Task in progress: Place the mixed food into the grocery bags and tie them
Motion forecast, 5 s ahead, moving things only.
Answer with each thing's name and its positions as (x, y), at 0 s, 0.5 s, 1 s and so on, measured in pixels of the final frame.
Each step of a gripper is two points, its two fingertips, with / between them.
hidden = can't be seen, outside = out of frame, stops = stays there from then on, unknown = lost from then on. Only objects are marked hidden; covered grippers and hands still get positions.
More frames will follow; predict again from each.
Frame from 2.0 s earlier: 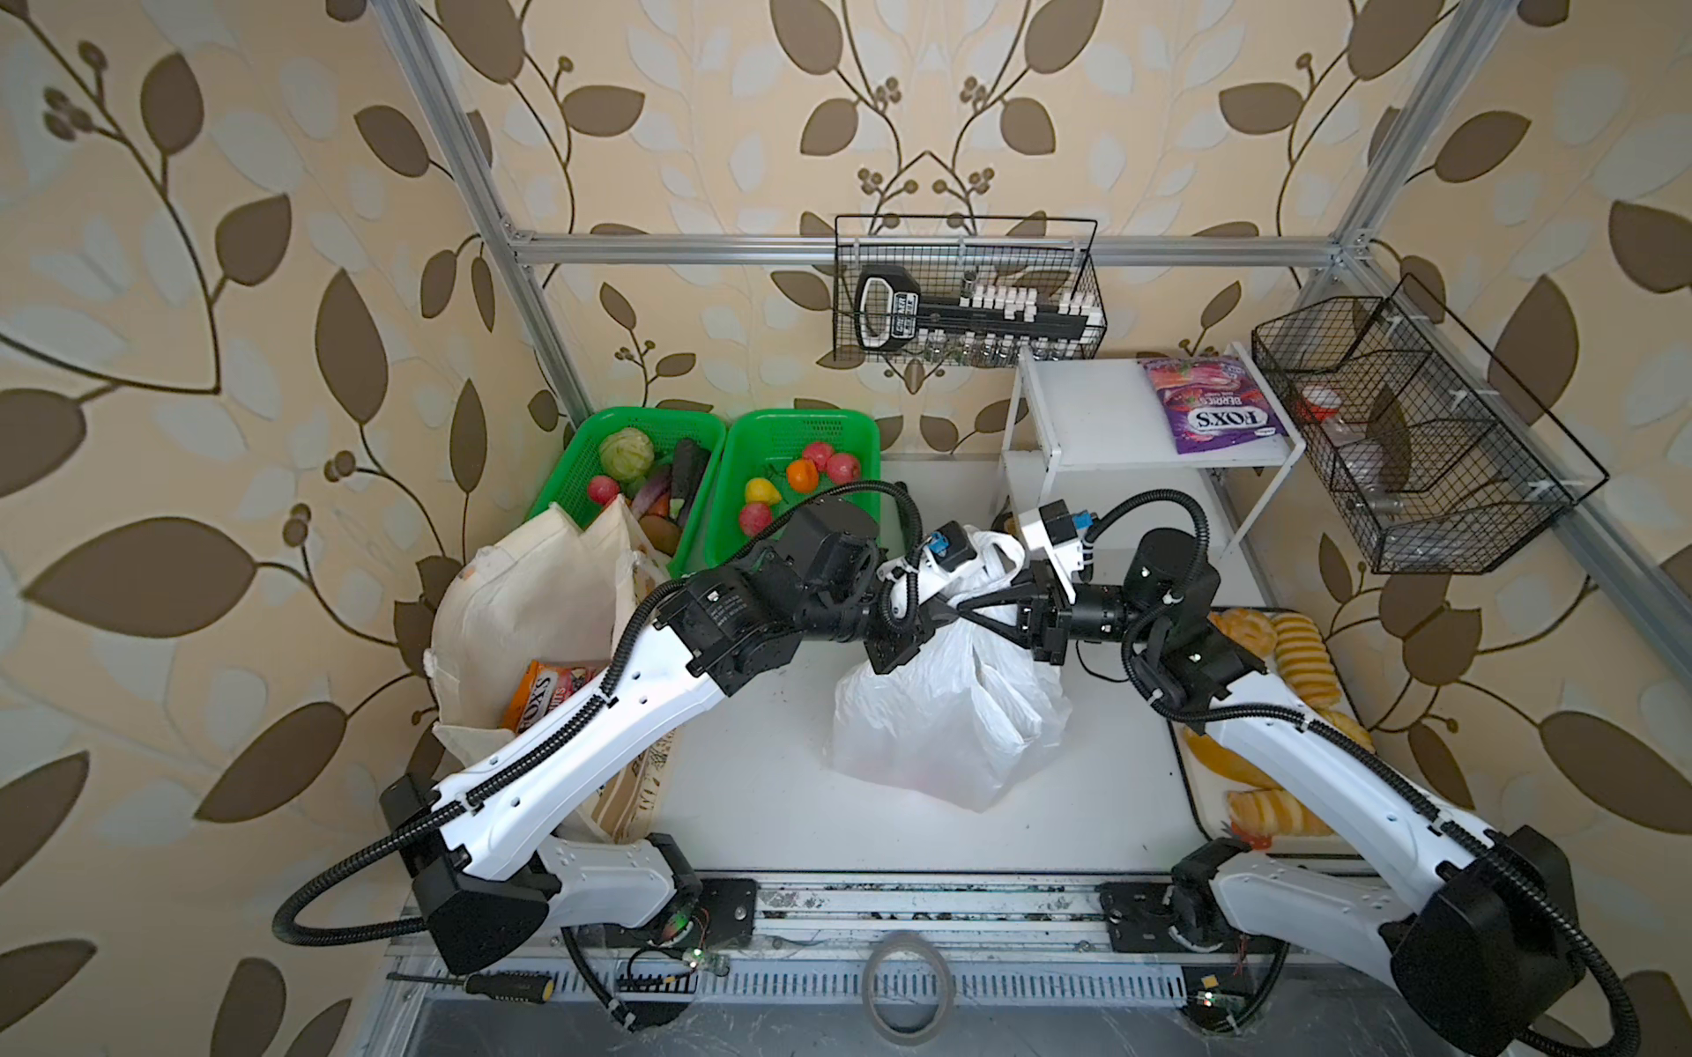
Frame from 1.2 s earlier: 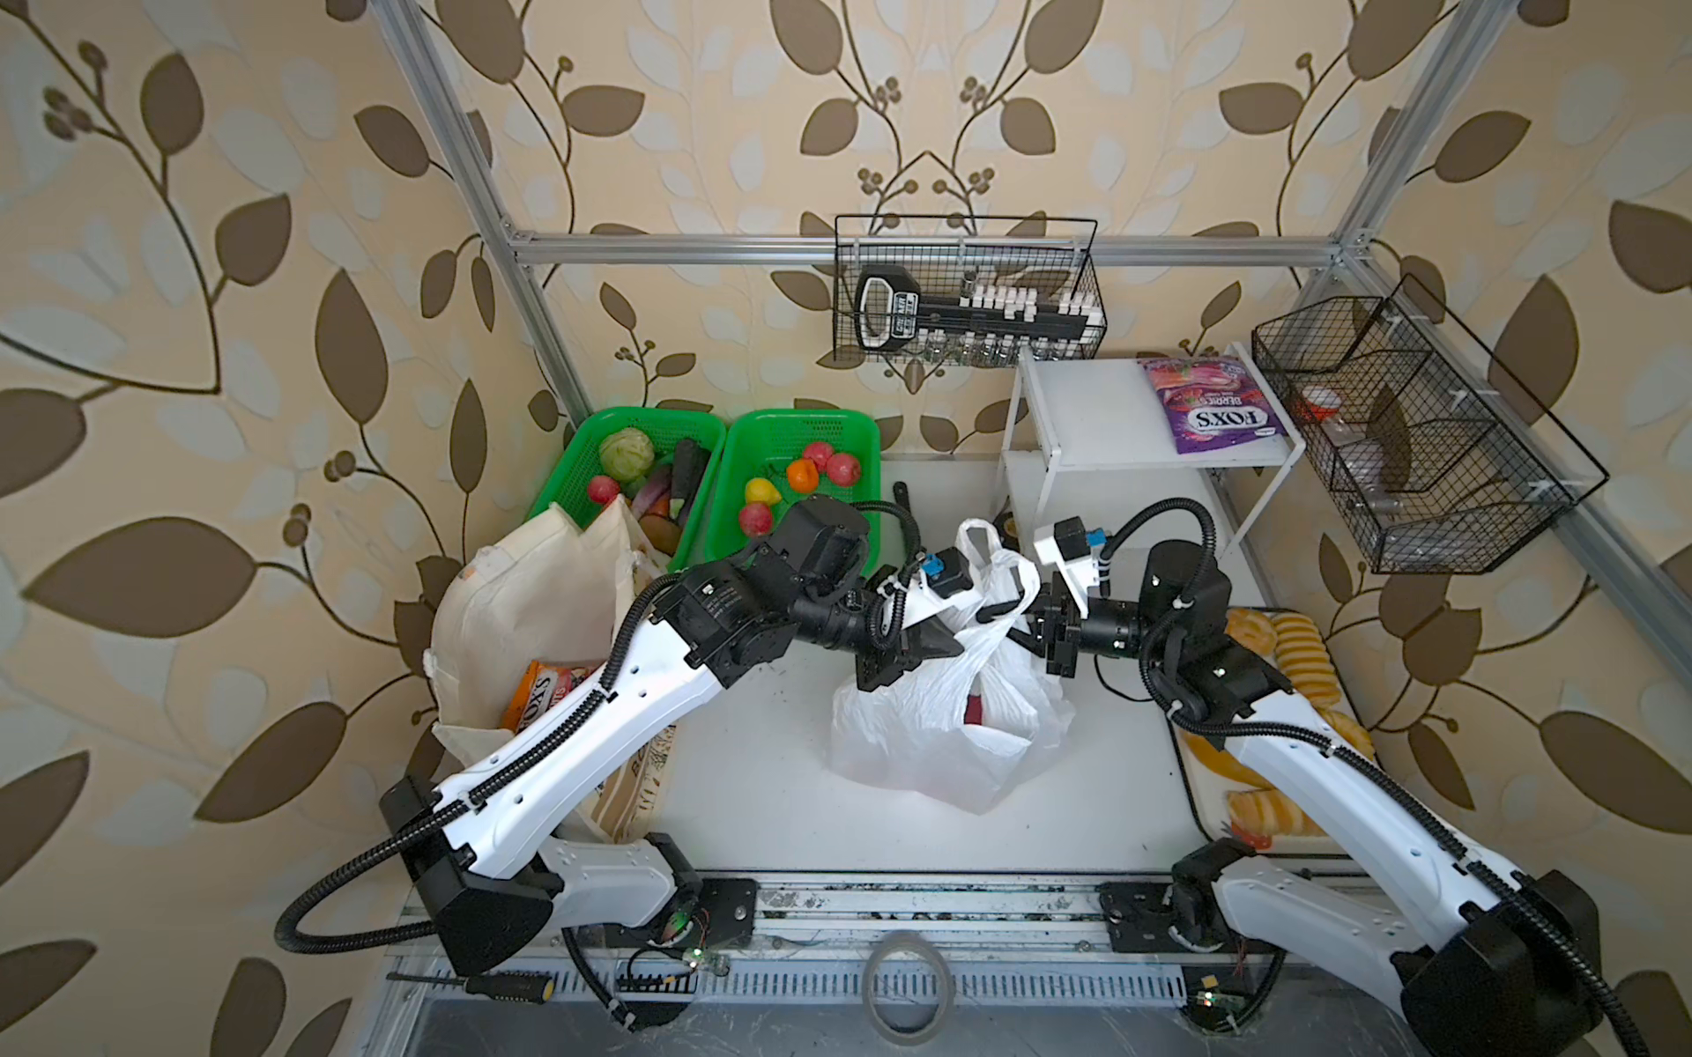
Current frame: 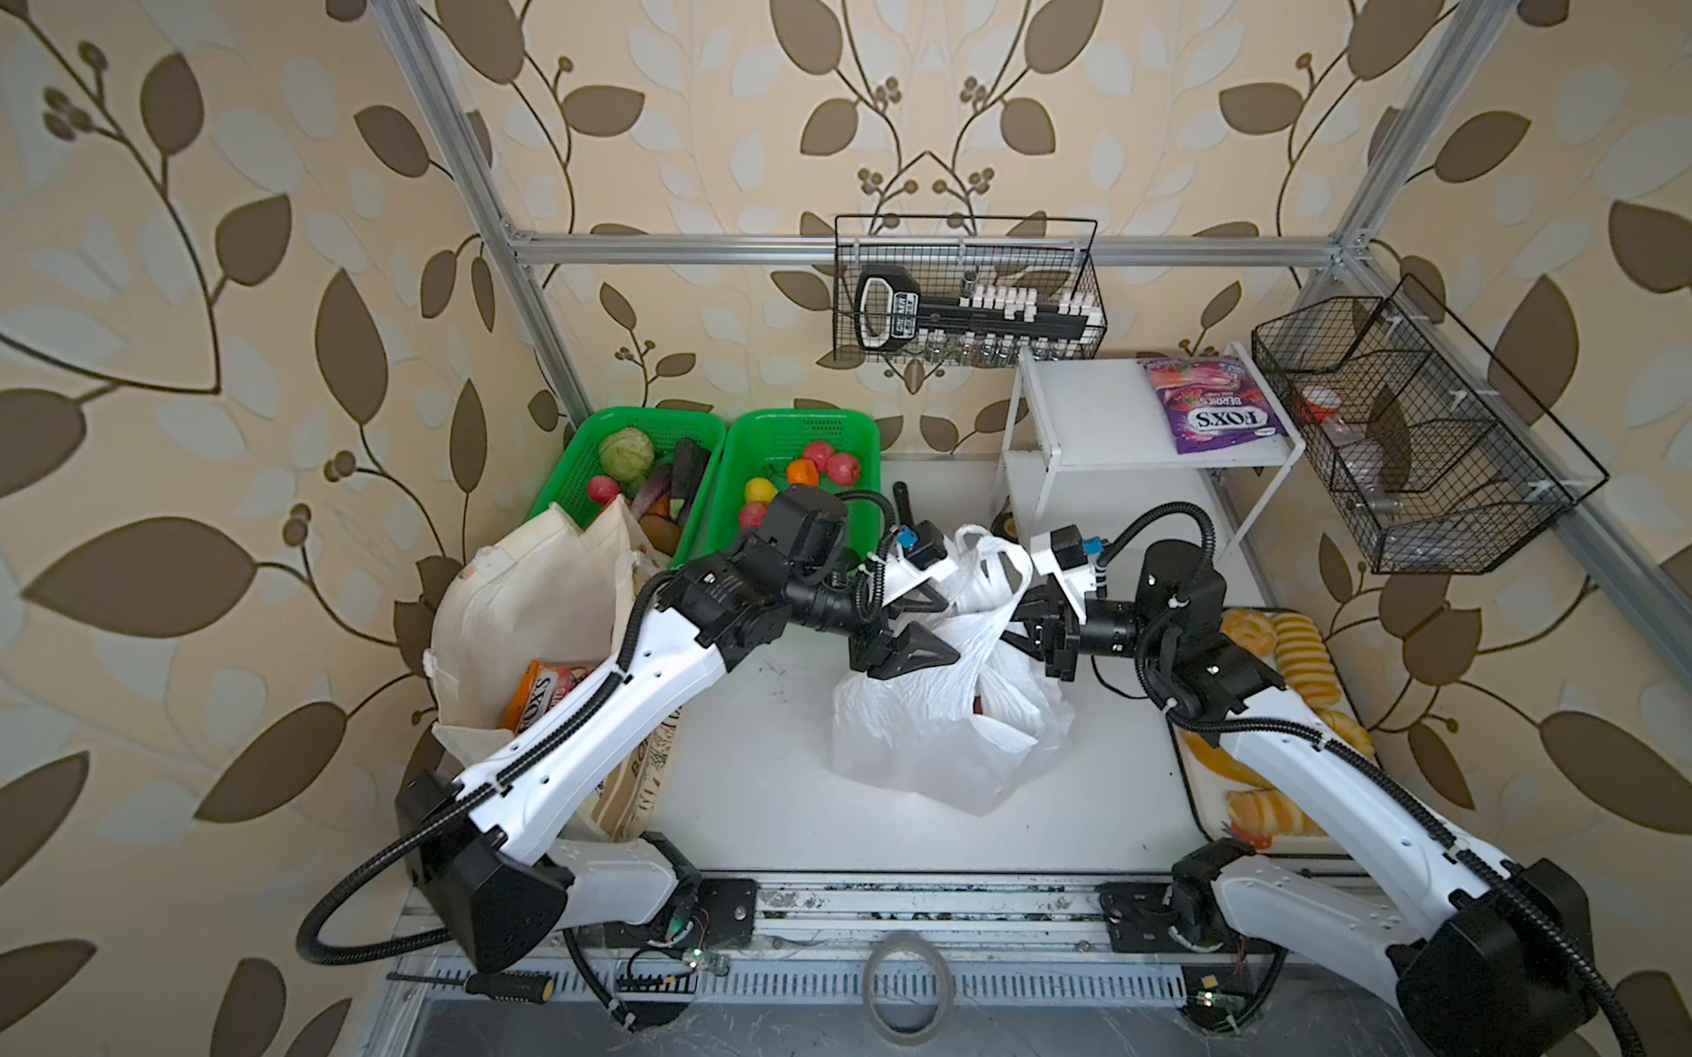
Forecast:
robot's left gripper: (950, 609)/(958, 657) (933, 566)/(967, 643) (942, 596)/(974, 672) (942, 611)/(971, 676) (960, 650)/(960, 650) (982, 644)/(982, 644) (981, 653)/(981, 653) (981, 640)/(981, 640) (989, 644)/(989, 644) (980, 631)/(986, 649) (964, 573)/(992, 630)
robot's right gripper: (975, 620)/(976, 615) (975, 615)/(976, 611) (975, 614)/(976, 609) (976, 613)/(976, 609) (979, 615)/(980, 610) (978, 631)/(979, 617) (985, 652)/(988, 613) (993, 665)/(997, 617) (985, 640)/(987, 614) (985, 629)/(985, 628) (986, 625)/(986, 624)

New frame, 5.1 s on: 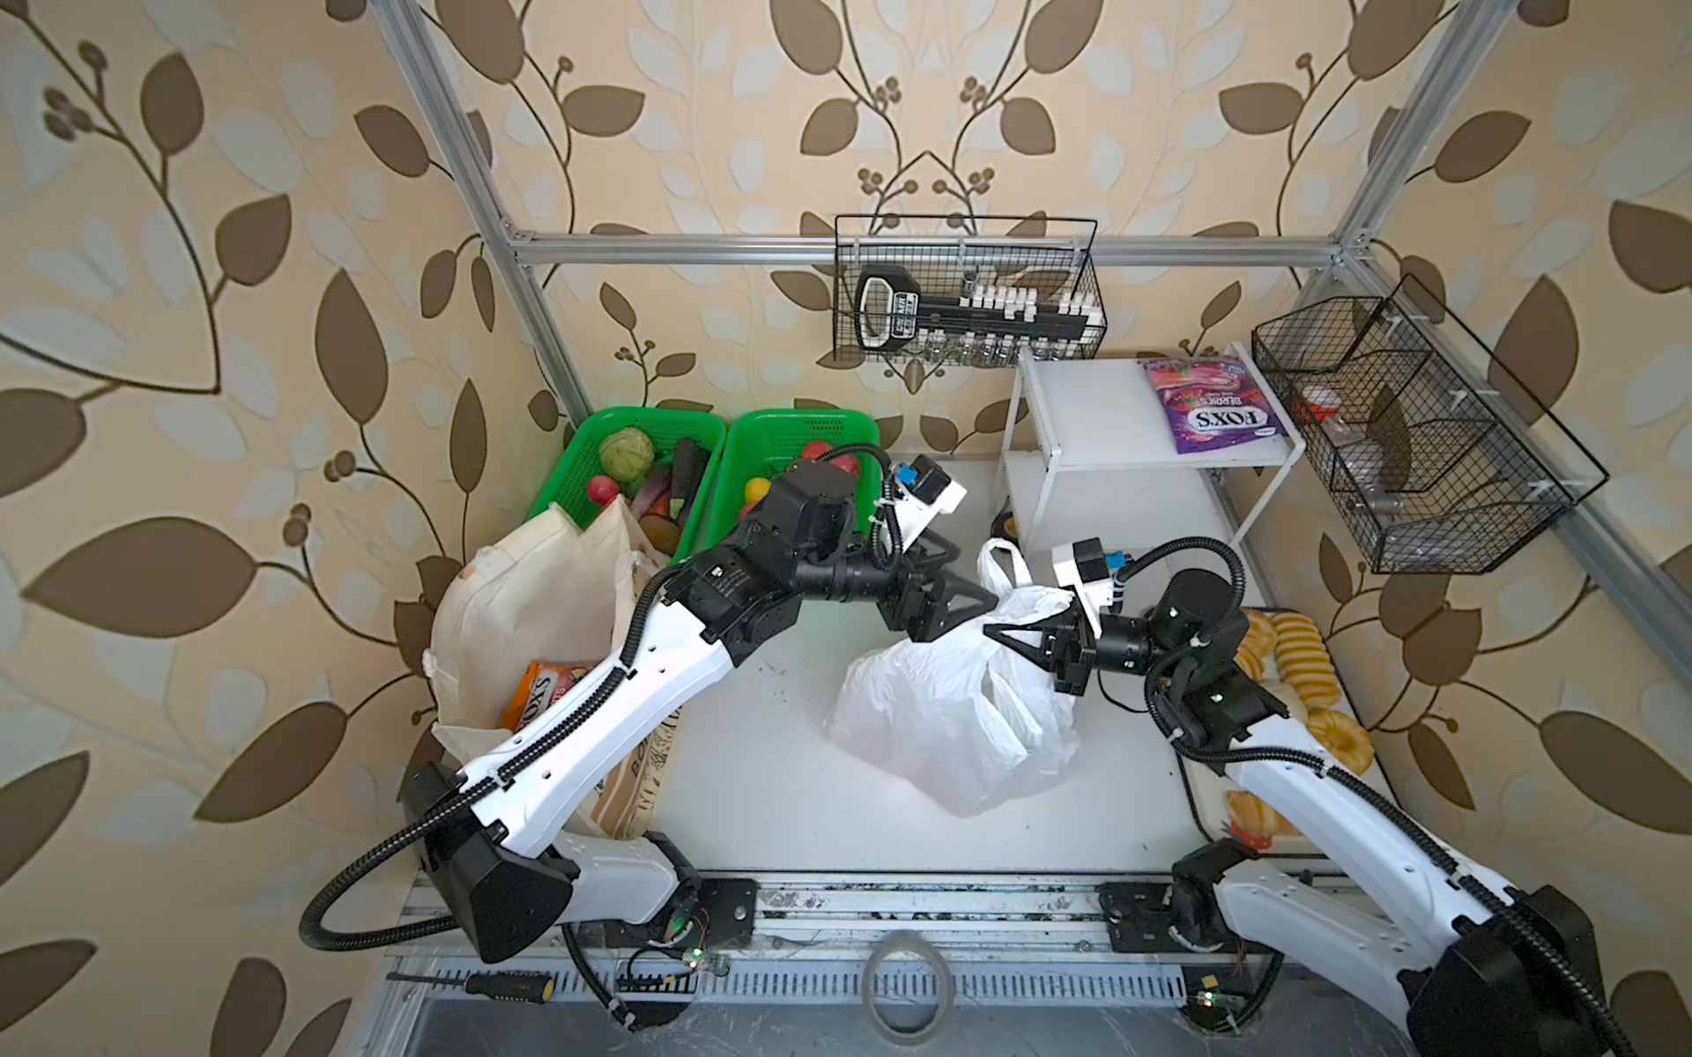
robot's left gripper: (963, 552)/(995, 601) (1012, 550)/(1012, 550) (965, 551)/(965, 551) (964, 576)/(964, 576) (986, 616)/(986, 616) (990, 628)/(990, 628) (990, 628)/(990, 628) (997, 632)/(997, 632) (1000, 633)/(1000, 633) (1027, 665)/(1027, 665) (1017, 663)/(1018, 663)
robot's right gripper: (986, 626)/(986, 625) (986, 626)/(986, 623) (989, 607)/(989, 605) (989, 591)/(990, 590) (987, 588)/(988, 588) (989, 614)/(999, 611) (996, 639)/(1006, 628) (995, 594)/(1003, 591) (994, 588)/(997, 587) (995, 580)/(997, 580) (1001, 596)/(1009, 593)

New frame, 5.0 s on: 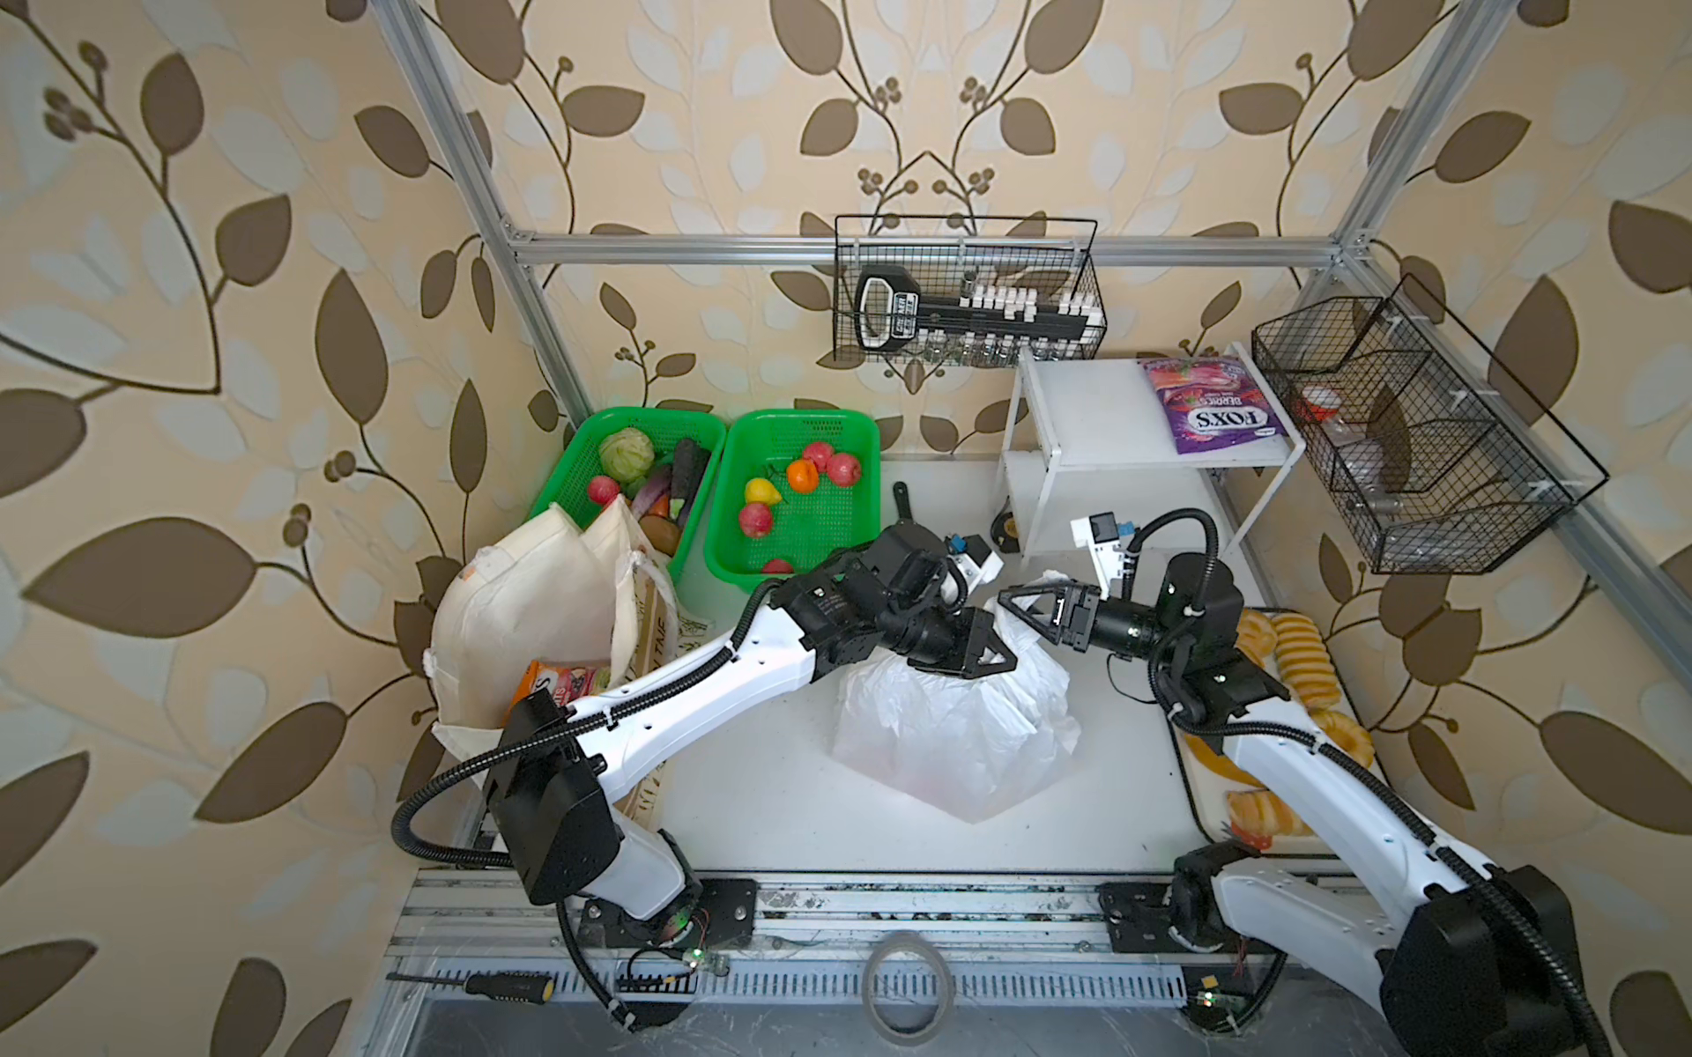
robot's left gripper: (1017, 663)/(1018, 663) (1017, 662)/(1019, 662) (1004, 648)/(1032, 657) (930, 580)/(981, 605) (965, 624)/(1001, 653) (973, 629)/(1004, 662) (981, 620)/(1011, 645) (973, 634)/(1003, 664) (979, 646)/(994, 662) (984, 644)/(987, 647) (983, 635)/(984, 635)
robot's right gripper: (1001, 596)/(1009, 593) (995, 619)/(998, 616) (995, 605)/(995, 605) (993, 598)/(993, 597) (992, 597)/(993, 597) (992, 597)/(993, 597) (992, 598)/(993, 598) (992, 601)/(992, 600) (991, 602)/(992, 602) (1010, 630)/(1018, 612) (1010, 647)/(1029, 621)

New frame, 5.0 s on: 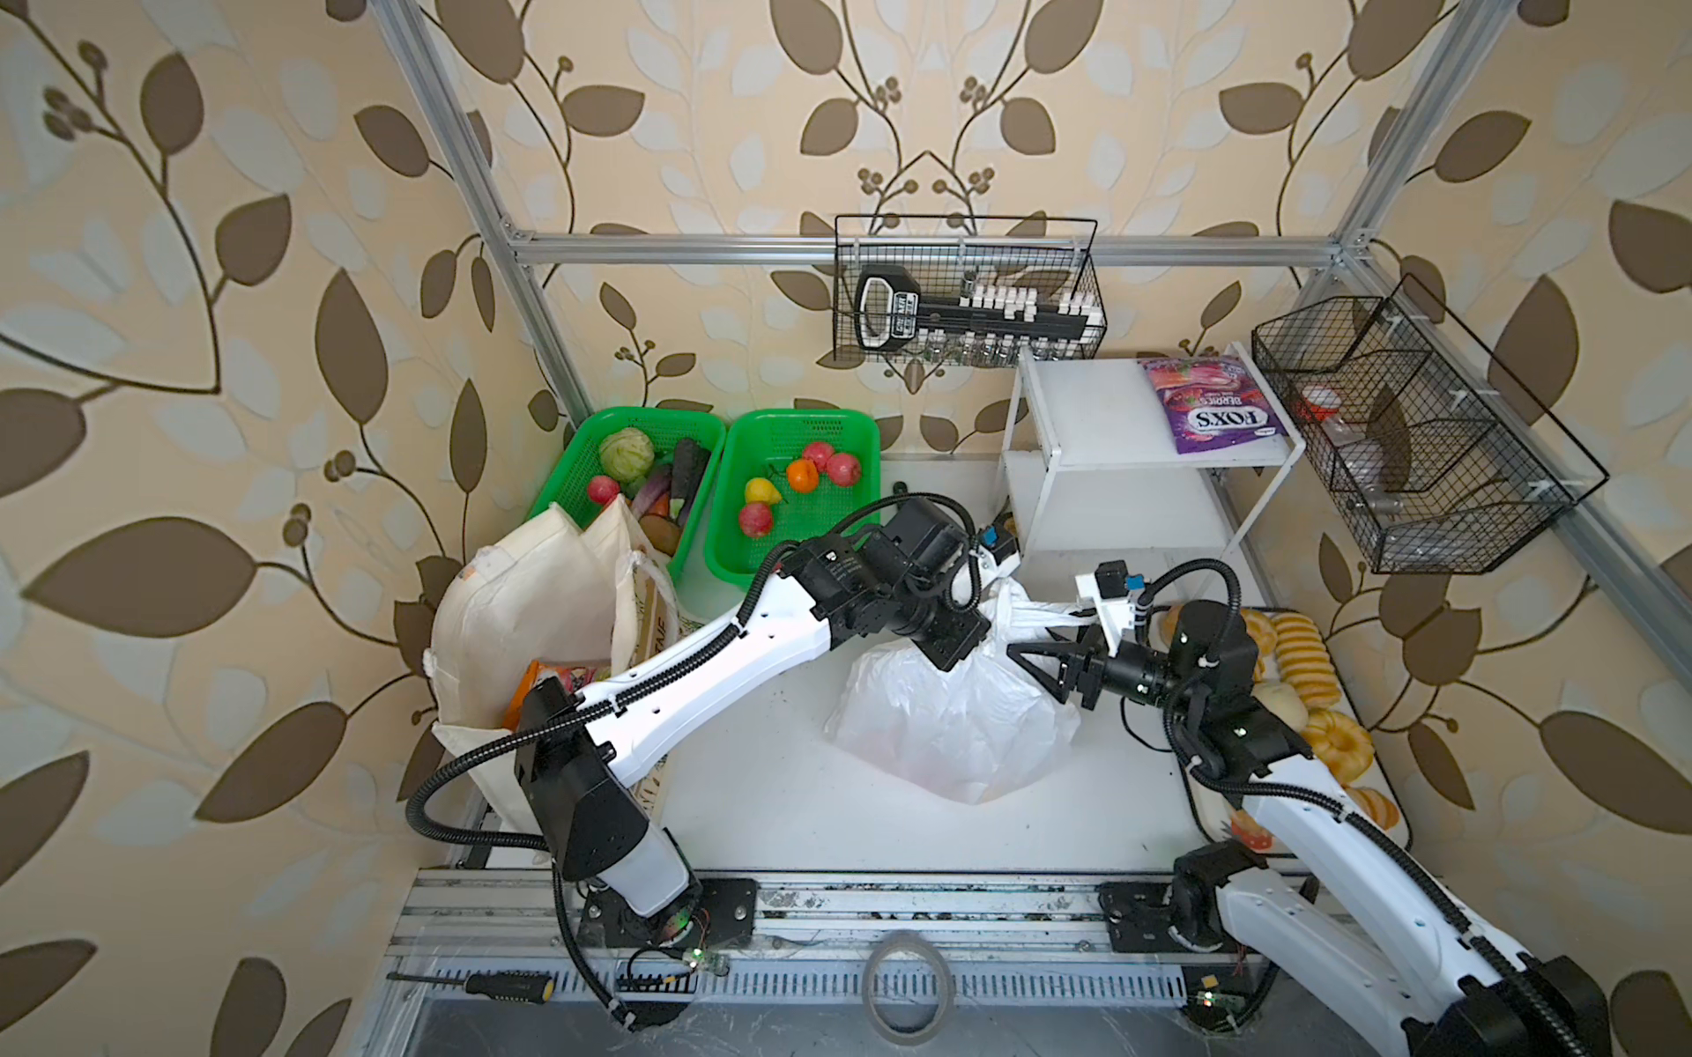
robot's left gripper: (983, 635)/(984, 635) (999, 635)/(999, 635) (988, 632)/(988, 632) (984, 635)/(984, 635) (978, 629)/(978, 629) (980, 630)/(980, 630) (984, 636)/(984, 636) (982, 630)/(984, 633) (986, 612)/(986, 612) stops
robot's right gripper: (1010, 647)/(1029, 621) (1027, 651)/(1053, 623) (1025, 662)/(1042, 634) (1014, 629)/(1025, 613) (995, 653)/(1026, 615) (1027, 646)/(1072, 598) (1009, 639)/(1028, 605) (1024, 632)/(1024, 631) (1030, 650)/(1030, 649) (1018, 671)/(1019, 666) (1043, 644)/(1062, 613)

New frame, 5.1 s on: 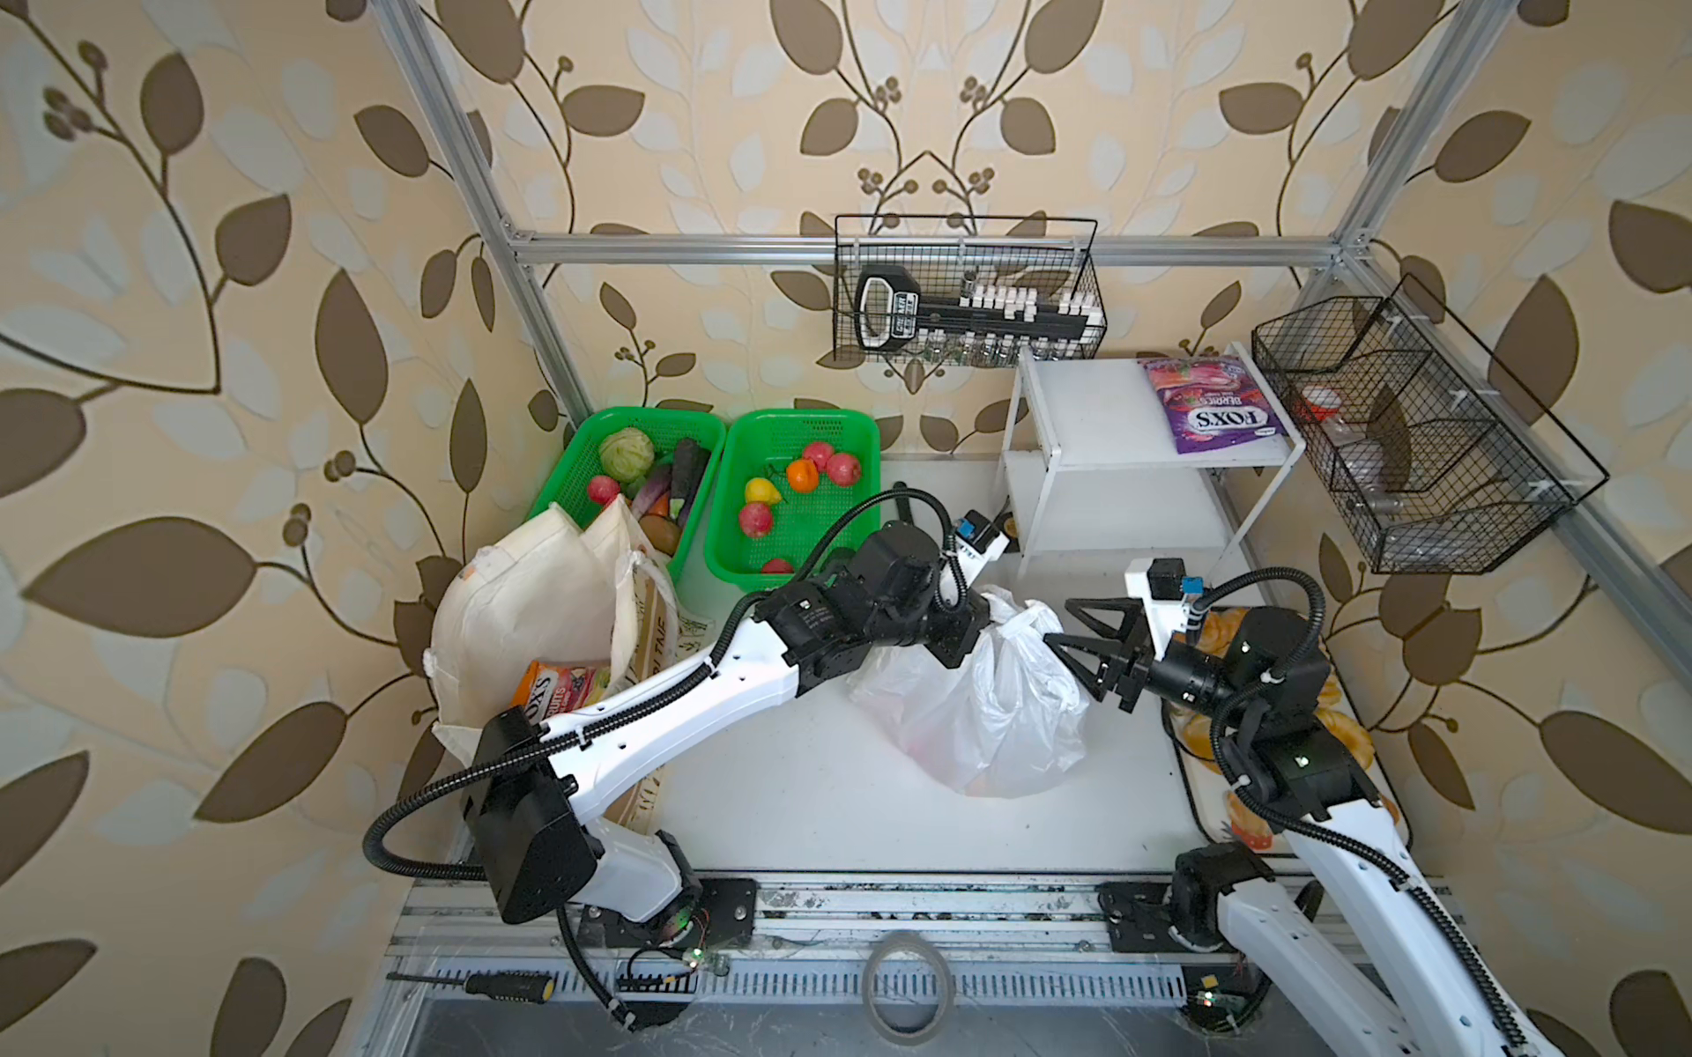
robot's right gripper: (1046, 637)/(1067, 607) (1060, 591)/(1071, 577) (1014, 612)/(1017, 607) (995, 669)/(997, 661) (1006, 678)/(1012, 663) (1007, 652)/(1009, 646) (998, 627)/(1000, 623) (1003, 627)/(1003, 627) (1018, 637)/(1019, 636) (1000, 675)/(1009, 659) (1003, 683)/(1021, 661)

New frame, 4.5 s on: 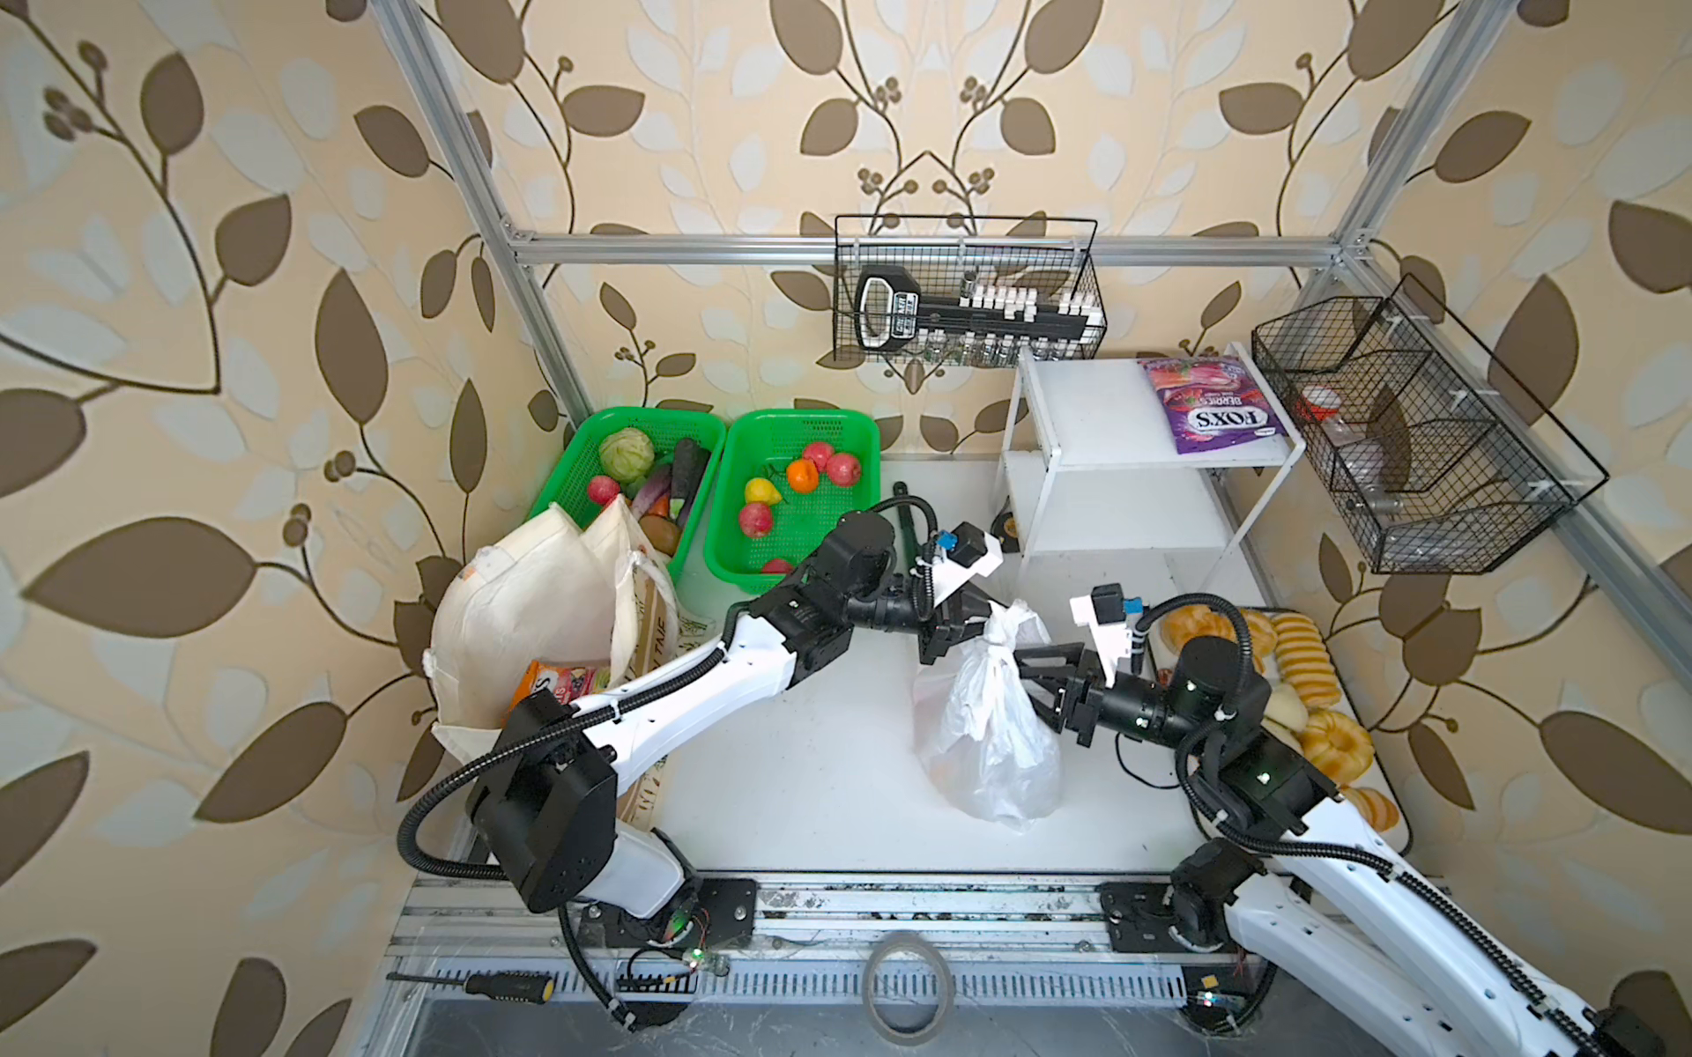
robot's left gripper: (1018, 621)/(1018, 621) (1021, 625)/(1021, 625) (1023, 626)/(1023, 626) (1019, 621)/(1019, 621) (1021, 624)/(1021, 624) (1022, 625)/(1022, 625) (1025, 627)/(1025, 627) (1015, 619)/(1020, 641) (971, 600)/(990, 647) (974, 683)/(990, 743) (991, 689)/(1001, 724)
robot's right gripper: (1000, 674)/(1009, 659) (1003, 683)/(1021, 661) (1026, 637)/(1029, 635) (1012, 628)/(1016, 624) (1015, 642)/(1018, 635) (1011, 639)/(1014, 631) (1020, 642)/(1021, 641) (1025, 657)/(1025, 656) stops

